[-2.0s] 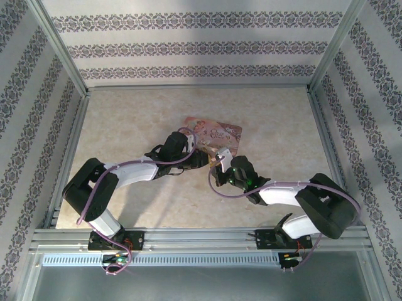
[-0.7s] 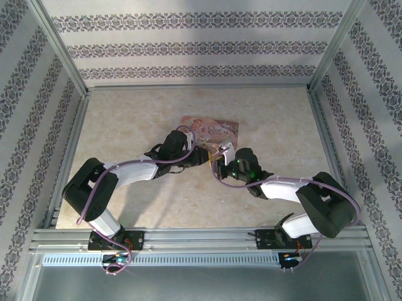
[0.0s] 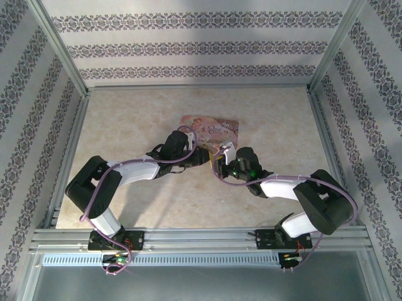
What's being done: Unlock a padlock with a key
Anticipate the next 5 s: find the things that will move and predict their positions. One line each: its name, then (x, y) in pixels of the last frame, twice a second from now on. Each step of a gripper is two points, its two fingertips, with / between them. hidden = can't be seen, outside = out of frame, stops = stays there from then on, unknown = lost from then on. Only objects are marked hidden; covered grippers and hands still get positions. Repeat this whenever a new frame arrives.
small blue padlock: hidden hidden hidden (205, 162) (202, 164) (198, 166) (198, 167) (197, 167) (197, 166) (197, 166) (198, 162)
robot's left gripper: (210, 157)/(212, 157) (211, 162)/(214, 161) (208, 165)/(214, 163) (191, 160)/(199, 157) (179, 163)/(186, 159) (180, 166)/(186, 161) (187, 168)/(190, 162) (196, 170)/(197, 165) (197, 166)/(197, 164) (197, 166)/(197, 163) (196, 161)/(197, 160)
robot's right gripper: (209, 161)/(209, 160) (211, 166)/(211, 166) (209, 168)/(209, 167) (208, 168)/(208, 168) (205, 169)/(205, 169) (201, 173)/(201, 173) (200, 173)/(200, 173) (200, 173)/(200, 173) (198, 172)/(199, 172) (198, 172)/(198, 172) (199, 167)/(202, 168)

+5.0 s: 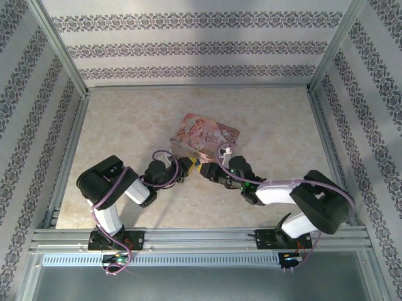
small blue padlock: (198, 162) (197, 160) (197, 159) (197, 158) (198, 157) (198, 157) (197, 156) stops
robot's left gripper: (196, 161)/(197, 160) (196, 159)/(196, 158) (195, 157)/(196, 157) (196, 156)/(196, 156) (196, 155)/(196, 155) (196, 155)/(196, 154) stops
robot's right gripper: (198, 167)/(201, 168) (213, 165)/(221, 161) (210, 175)/(217, 161) (208, 180)/(210, 162) (201, 172)/(202, 161) (199, 167)/(199, 160) (198, 165)/(199, 160) (198, 163)/(198, 160) (198, 160)/(198, 160) stops

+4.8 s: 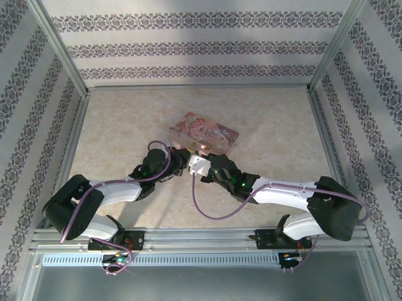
small blue padlock: (197, 153) (196, 154) (195, 156) (196, 161) (196, 164) (197, 165) (197, 166) stops
small silver key: hidden hidden (196, 162) hidden hidden (199, 171) (199, 171) (197, 173) stops
robot's left gripper: (195, 153)/(195, 153) (194, 153)/(194, 153) (194, 154)/(194, 154) (195, 159)/(195, 159) (195, 164)/(196, 161) (181, 158)/(185, 150) (169, 162)/(175, 154) (156, 163)/(164, 154) (145, 142)/(157, 132) (164, 131)/(177, 124) (174, 141)/(183, 136)
robot's right gripper: (197, 158)/(197, 158) (196, 159)/(196, 159) (196, 161)/(196, 161) (196, 165)/(196, 165) (197, 169)/(197, 169) (199, 170)/(199, 170) (198, 172)/(198, 172) (197, 180)/(200, 176) (202, 176)/(214, 167) (206, 173)/(220, 170) (203, 172)/(218, 171)

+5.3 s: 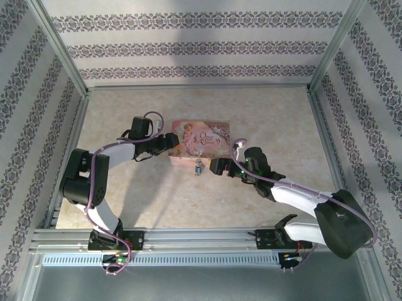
robot's right gripper: (209, 162)/(224, 163) (211, 156)/(223, 155) (206, 175)/(215, 174) (201, 167)/(207, 167) (200, 166)/(205, 166) (200, 166)/(203, 167) (204, 166)/(204, 166) (207, 166)/(207, 166) (209, 166)/(209, 166) (209, 166)/(209, 166) (206, 166)/(215, 168)

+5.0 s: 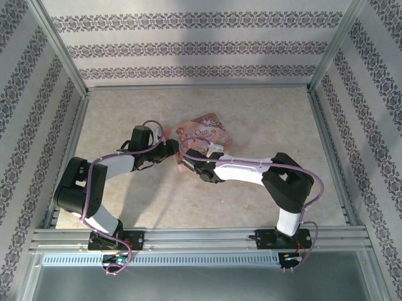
small blue padlock: hidden hidden hidden (206, 164) (206, 164) (206, 164) (205, 163) (205, 163) (206, 161) (211, 158) (218, 155)
small silver key: hidden hidden hidden (205, 170) (205, 170) (205, 170) (204, 169) (203, 168) (202, 165) (207, 163) (216, 161)
robot's right gripper: (206, 166)/(215, 168) (210, 168)/(233, 169) (225, 160)/(239, 161) (219, 169)/(224, 170) (211, 163)/(215, 165) (207, 162)/(210, 163) (205, 161)/(207, 161) (207, 160)/(207, 160) (207, 159)/(207, 159) (213, 154)/(214, 154) (223, 150)/(223, 150)

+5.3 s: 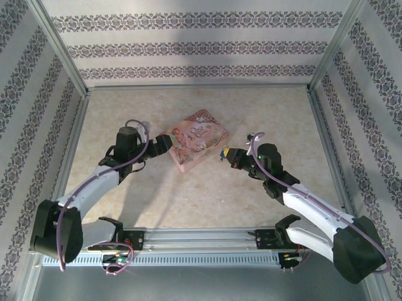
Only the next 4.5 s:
small blue padlock: (223, 154) (217, 170) (210, 187) (211, 189) (209, 182) stops
small silver key: (221, 160) (216, 177) (210, 194) (211, 196) (208, 189) stops
robot's left gripper: (160, 145)/(173, 140) (144, 148)/(160, 143) (143, 149)/(159, 143) (142, 149)/(159, 143) (140, 150)/(157, 143) (126, 150)/(145, 143) (108, 155)/(130, 147) (100, 157)/(123, 150) (106, 154)/(129, 149) (112, 146)/(135, 144)
robot's right gripper: (225, 151)/(225, 151) (211, 180)/(211, 180) (209, 187)/(209, 187) (210, 185)/(212, 186) (220, 179)/(225, 180) (244, 154)/(256, 156) (270, 150)/(293, 154) (269, 152)/(291, 155) (264, 142)/(285, 144) (262, 136)/(283, 137)

